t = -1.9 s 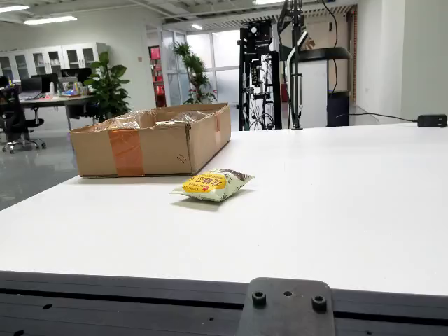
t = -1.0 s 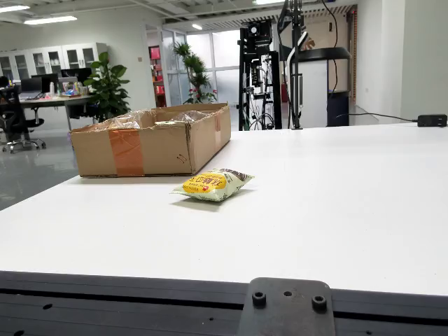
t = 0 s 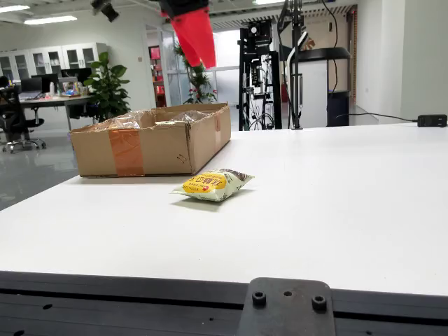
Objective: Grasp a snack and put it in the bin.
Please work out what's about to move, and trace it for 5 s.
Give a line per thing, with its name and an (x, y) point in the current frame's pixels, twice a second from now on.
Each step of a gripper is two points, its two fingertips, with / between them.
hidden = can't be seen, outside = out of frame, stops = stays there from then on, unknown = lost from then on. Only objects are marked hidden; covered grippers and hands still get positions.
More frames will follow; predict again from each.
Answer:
yellow and green snack packet: (214, 185) (214, 185) (214, 185) (214, 185) (216, 184) (218, 183) (238, 156) (245, 115) (220, 55) (161, 35) (120, 40)
red two-finger gripper: (211, 67)/(195, 66) (235, 113)/(214, 107) (227, 152)/(204, 143) (229, 175)/(206, 165) (229, 184)/(210, 173) (228, 193)/(213, 181) (248, 165)/(234, 156) (255, 121)/(241, 116) (227, 62)/(216, 62) (165, 44)/(161, 44) (124, 51)/(122, 49)

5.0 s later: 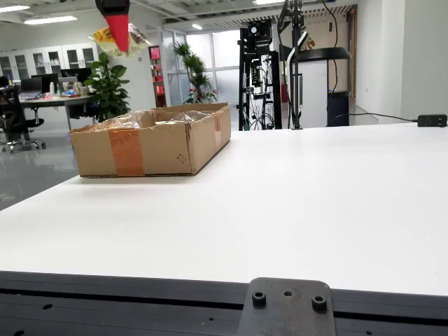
yellow and green snack packet: (120, 40) (140, 79) (158, 100) (161, 123) (161, 127) stops
red two-finger gripper: (124, 51)/(122, 49) (143, 90)/(141, 85) (161, 106)/(158, 101) (167, 102)/(162, 97) (191, 67)/(187, 64) (222, 34)/(217, 34) (242, 24)/(237, 24) outside outside outside outside

